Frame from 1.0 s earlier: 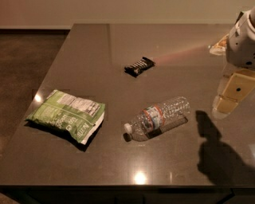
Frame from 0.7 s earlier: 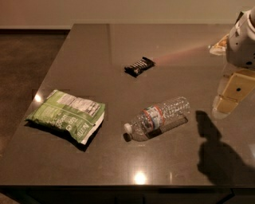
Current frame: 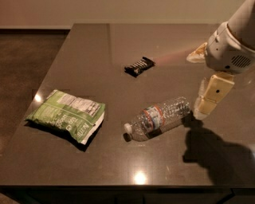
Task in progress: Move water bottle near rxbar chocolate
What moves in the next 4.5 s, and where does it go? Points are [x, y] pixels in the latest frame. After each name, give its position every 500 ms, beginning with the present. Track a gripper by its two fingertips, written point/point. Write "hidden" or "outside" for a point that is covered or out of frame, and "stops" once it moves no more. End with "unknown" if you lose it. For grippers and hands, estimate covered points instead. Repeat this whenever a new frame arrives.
clear plastic water bottle: [158, 116] [158, 116] [158, 116] [157, 115] [155, 112] [152, 103] [150, 92] [151, 83] [154, 76] [155, 75]
robot gripper: [187, 59]/[198, 118] [169, 74]/[183, 128] [158, 83]/[173, 134] [152, 91]/[165, 133] [151, 100]/[159, 123] [148, 92]/[155, 112] [148, 81]/[153, 100] [150, 73]/[153, 90] [153, 69]/[155, 84] [155, 67]/[156, 82]

